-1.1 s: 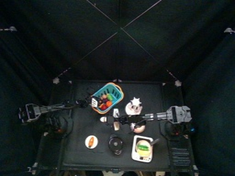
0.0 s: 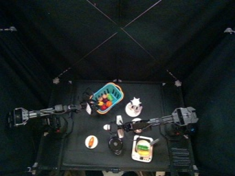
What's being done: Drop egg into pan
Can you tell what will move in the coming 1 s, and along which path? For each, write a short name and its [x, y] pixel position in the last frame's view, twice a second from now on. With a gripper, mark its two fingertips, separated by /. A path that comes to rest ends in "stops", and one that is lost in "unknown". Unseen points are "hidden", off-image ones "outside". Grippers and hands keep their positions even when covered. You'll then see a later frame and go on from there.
white egg: [107, 127] [126, 137] [137, 135]
right gripper: [107, 124]/[108, 130] [126, 134]/[126, 139] [137, 132]/[136, 137]

